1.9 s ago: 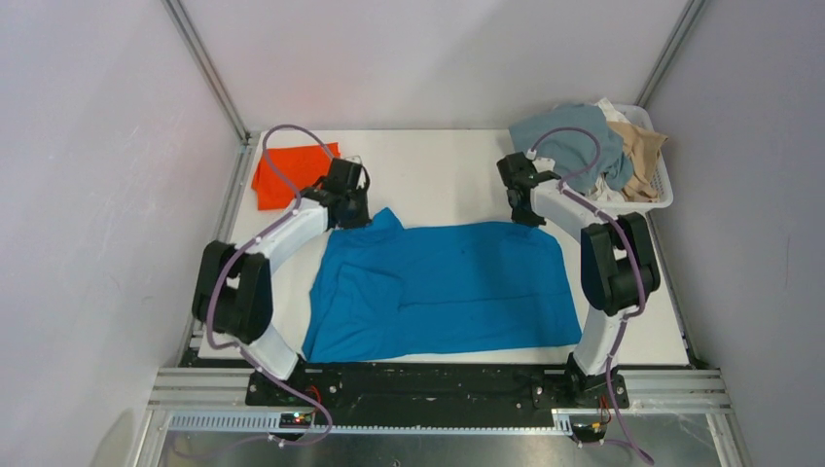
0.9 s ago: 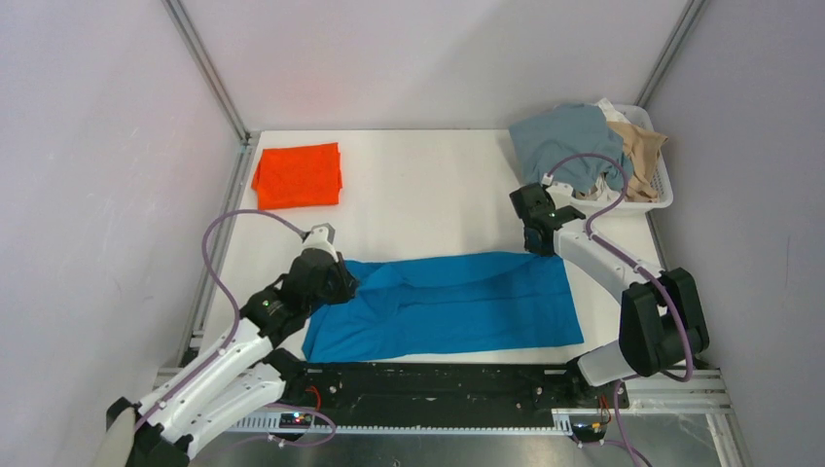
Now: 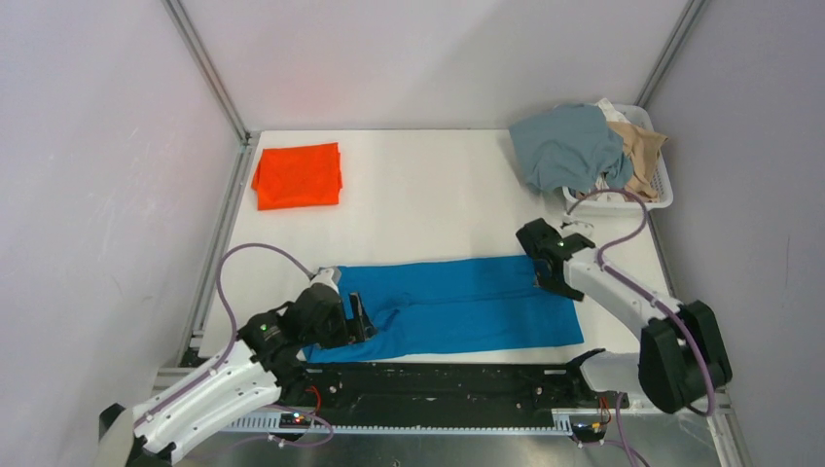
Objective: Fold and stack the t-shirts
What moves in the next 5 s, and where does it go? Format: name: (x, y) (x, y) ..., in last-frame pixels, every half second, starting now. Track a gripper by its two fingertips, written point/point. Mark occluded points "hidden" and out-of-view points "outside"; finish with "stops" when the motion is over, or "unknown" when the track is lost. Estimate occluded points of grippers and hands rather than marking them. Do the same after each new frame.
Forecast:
blue t-shirt: (442, 307) (441, 307) (443, 299) (450, 273) (414, 268) stops
robot's left gripper: (347, 336)/(375, 330) (350, 293)/(385, 287) (364, 287)/(394, 275) (403, 188)/(425, 172) (419, 164)/(434, 145) (419, 154)/(432, 134) (385, 132)/(407, 117) (375, 311)/(405, 309) (365, 364)/(393, 362) (362, 365)/(381, 363) (368, 366)/(373, 365)
robot's right gripper: (553, 285)/(578, 294) (508, 255)/(543, 266) (480, 272)/(512, 279) (456, 293)/(486, 299) (390, 325)/(415, 322) (406, 301)/(436, 299) (442, 315)/(471, 312) (453, 352)/(479, 352) (455, 356)/(473, 357) (458, 357)/(466, 357) (460, 357)/(465, 357)

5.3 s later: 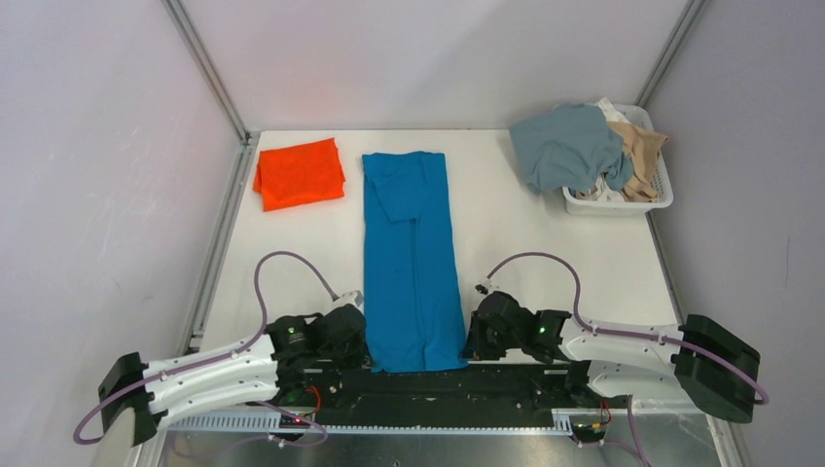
blue t-shirt: (411, 263) (410, 245) (409, 230) (409, 223) (409, 221) (409, 221) (409, 221) (409, 221) (417, 243) (425, 268) (427, 260)
robot's left gripper: (374, 363)/(374, 363) (384, 307)/(384, 307) (369, 245)/(369, 245) (366, 225)/(366, 225) (362, 224)/(375, 218) (342, 246)/(370, 233) (348, 286)/(372, 274) (368, 276)/(368, 276) (370, 289)/(370, 289) (381, 323)/(381, 323) (379, 285)/(379, 285)
robot's right gripper: (461, 356)/(462, 356) (448, 314)/(448, 314) (440, 247)/(440, 247) (448, 222)/(448, 222) (446, 212)/(455, 217) (444, 223)/(475, 234) (444, 268)/(468, 275) (451, 276)/(458, 278) (456, 292)/(456, 292) (461, 342)/(461, 342) (472, 301)/(472, 301)

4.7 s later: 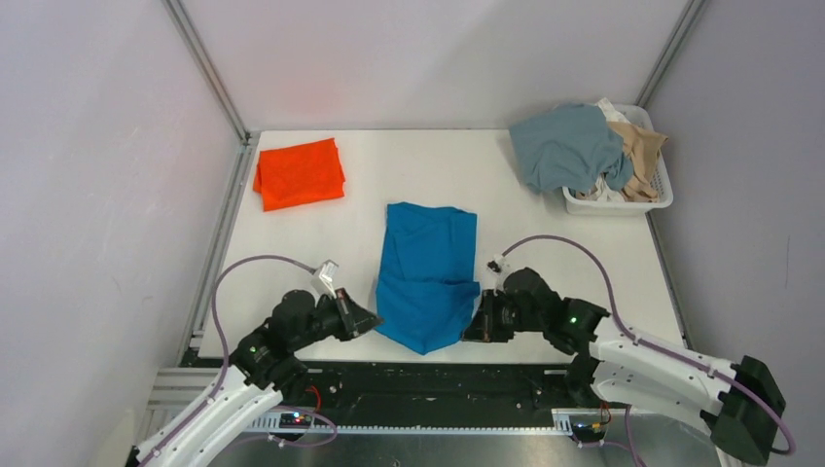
blue t-shirt: (428, 276) (426, 255) (425, 244) (425, 237) (425, 232) (425, 231) (424, 247) (423, 272) (423, 273) (421, 268) (409, 238)
robot's left gripper: (383, 319)/(383, 319) (377, 264)/(377, 264) (375, 217)/(375, 217) (382, 194)/(382, 194) (374, 195)/(398, 182) (390, 204)/(415, 192) (393, 248)/(417, 236) (380, 282)/(407, 272) (349, 280)/(378, 265) (389, 272)/(404, 266) (401, 253)/(401, 253)
robot's right gripper: (462, 337)/(462, 337) (475, 282)/(475, 282) (475, 239)/(475, 239) (479, 213)/(479, 213) (478, 191)/(492, 205) (437, 206)/(459, 218) (441, 247)/(462, 260) (456, 273)/(481, 283) (514, 254)/(541, 270) (518, 261)/(545, 277) (524, 262)/(553, 277)

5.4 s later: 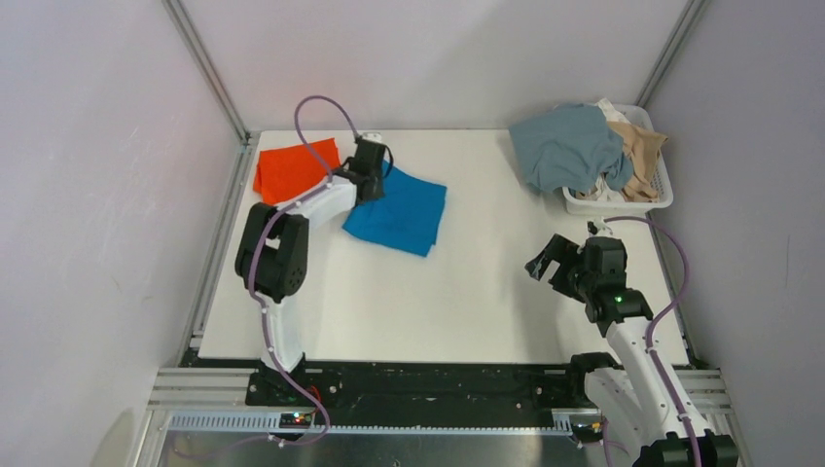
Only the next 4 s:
blue t-shirt: (398, 210) (354, 174) (329, 156) (322, 152) (314, 141) (306, 149) (293, 165) (287, 170) (286, 170)
robot's left gripper: (371, 192)/(371, 192) (332, 144)/(332, 144) (303, 126)/(303, 126) (305, 123)/(305, 123) (299, 110)/(299, 110) (282, 126)/(282, 126) (267, 153)/(280, 152) (256, 147)/(289, 136) (321, 200)/(356, 193)

